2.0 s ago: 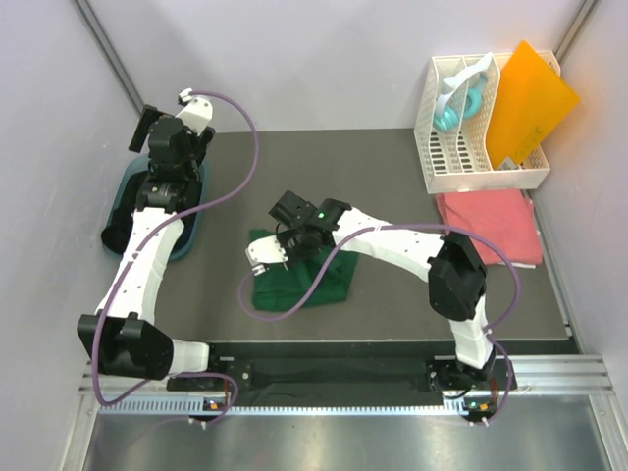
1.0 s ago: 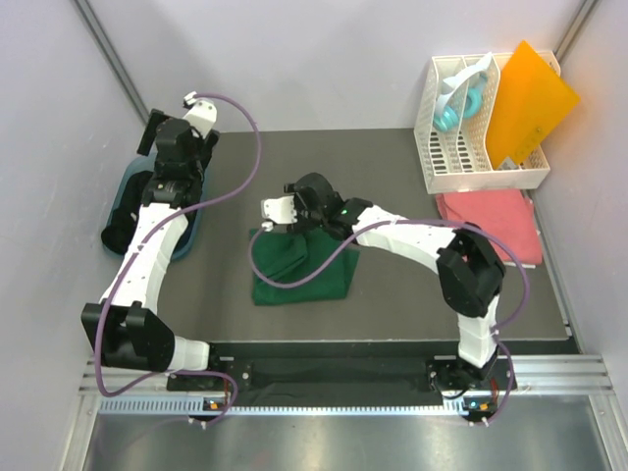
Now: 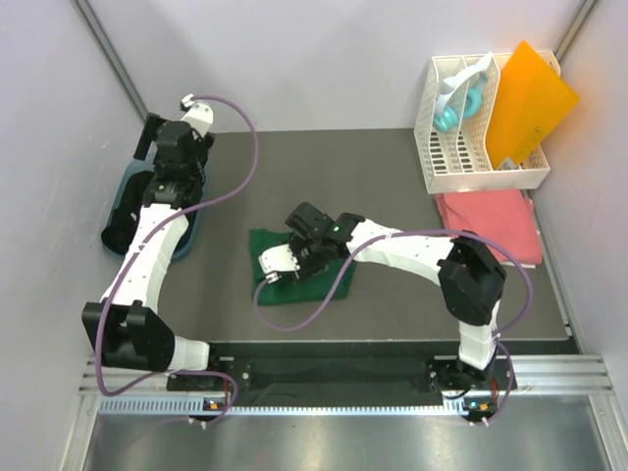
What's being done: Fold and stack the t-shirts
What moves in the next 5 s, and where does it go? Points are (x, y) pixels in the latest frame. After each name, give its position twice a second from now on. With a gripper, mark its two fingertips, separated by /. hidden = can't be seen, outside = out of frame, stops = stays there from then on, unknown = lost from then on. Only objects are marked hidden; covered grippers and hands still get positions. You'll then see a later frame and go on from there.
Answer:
green t-shirt: (303, 265) (303, 265) (301, 263) (301, 263) (301, 263) (301, 263) (301, 263) (319, 245) (384, 183) (443, 158) (492, 155)
robot's right gripper: (309, 267)/(303, 253) (296, 248)/(296, 248) (272, 234)/(272, 234) (268, 236)/(263, 205) (296, 271)/(292, 237) (304, 303)/(301, 271) (294, 290)/(294, 270) (311, 278)/(311, 276) (380, 171)/(380, 170) (460, 137)/(460, 135) (492, 165)/(492, 164)

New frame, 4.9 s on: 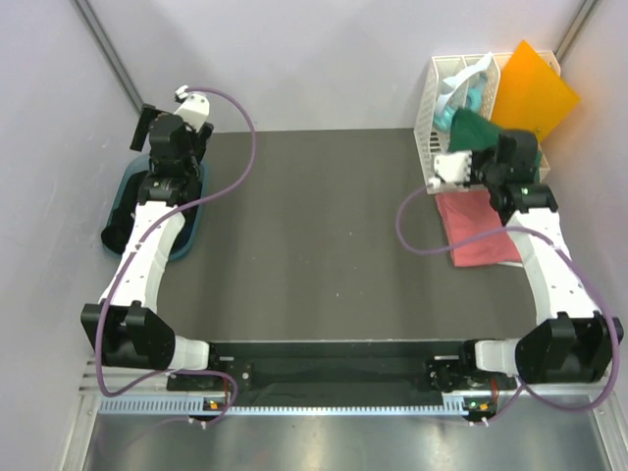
green t-shirt: (493, 148) (486, 201) (489, 210) stops
robot's left gripper: (138, 133)/(178, 142) (139, 135)/(178, 146) (141, 135)/(180, 146) (138, 130)/(178, 142) (139, 125)/(178, 136) (143, 125)/(181, 137) (151, 128)/(189, 140) (152, 128)/(189, 140) (164, 126)/(200, 140) (176, 119)/(210, 136) (193, 111)/(225, 132)
robot's right gripper: (492, 149)/(492, 147) (478, 254)/(477, 253) (482, 241)/(482, 239) (499, 187)/(499, 185) (487, 261)/(483, 230) (482, 235)/(486, 205) (475, 222)/(475, 222) (472, 223)/(472, 223) (484, 208)/(493, 187) (486, 264)/(504, 241) (480, 272)/(505, 257)

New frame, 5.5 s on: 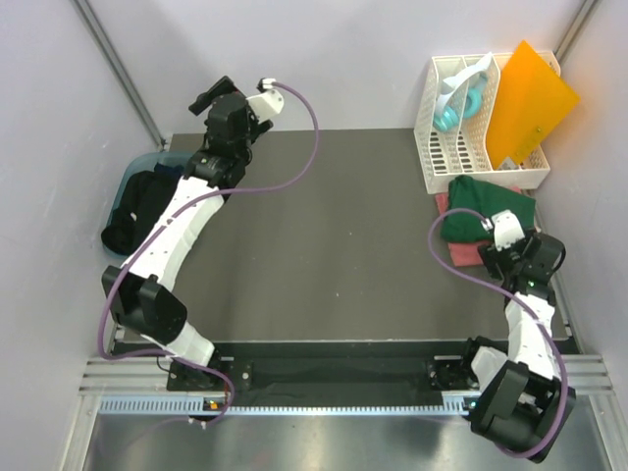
robot's left gripper: (198, 99)/(228, 125) (215, 92)/(241, 120) (217, 91)/(243, 120) (223, 88)/(248, 117) (224, 85)/(249, 115) (224, 84)/(249, 114) (224, 83)/(249, 113) (224, 82)/(249, 112) (228, 84)/(254, 113) (224, 92)/(251, 121) (223, 91)/(250, 120)
robot's right gripper: (496, 262)/(525, 251) (503, 264)/(523, 257) (514, 246)/(536, 238) (507, 250)/(515, 247) (521, 239)/(526, 237) (531, 230)/(535, 227) (519, 261)/(524, 245) (509, 277)/(518, 245) (511, 238)/(527, 222) (489, 217)/(494, 214) (487, 241)/(491, 237)

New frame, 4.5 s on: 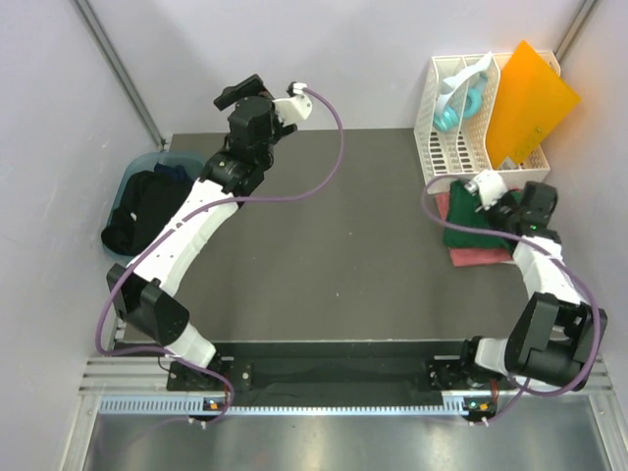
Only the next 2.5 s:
robot's left gripper: (224, 92)/(251, 121) (223, 91)/(250, 120) (224, 91)/(250, 120) (222, 89)/(249, 119) (218, 115)/(247, 144) (220, 175)/(256, 193)
robot's right gripper: (493, 214)/(497, 211) (487, 241)/(490, 237) (509, 221)/(513, 216) (505, 263)/(508, 257) (520, 194)/(557, 167) (501, 199)/(544, 185)

